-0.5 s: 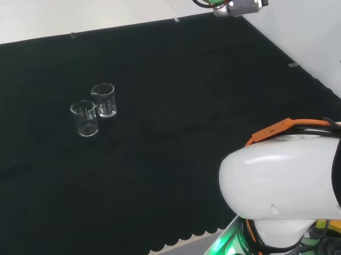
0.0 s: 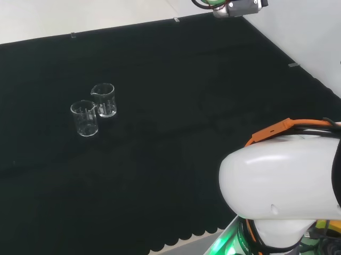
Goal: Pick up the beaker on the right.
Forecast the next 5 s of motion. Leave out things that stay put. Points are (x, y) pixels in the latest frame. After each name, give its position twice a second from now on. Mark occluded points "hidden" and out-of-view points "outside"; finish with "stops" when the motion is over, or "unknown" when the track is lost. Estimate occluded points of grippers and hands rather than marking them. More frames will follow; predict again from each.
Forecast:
robot's hand: outside outside outside (163, 22) (155, 42) (140, 41) (129, 56) (120, 67) (116, 78) (113, 84) (107, 84)

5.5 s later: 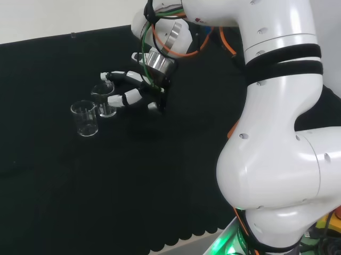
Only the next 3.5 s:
clear glass beaker: (105, 100) (105, 100) (105, 100) (104, 100) (104, 100) (104, 100) (105, 96) (106, 93)
robot's hand: (105, 86) (100, 88) (99, 92) (98, 91) (100, 92) (95, 92) (96, 97) (100, 92)

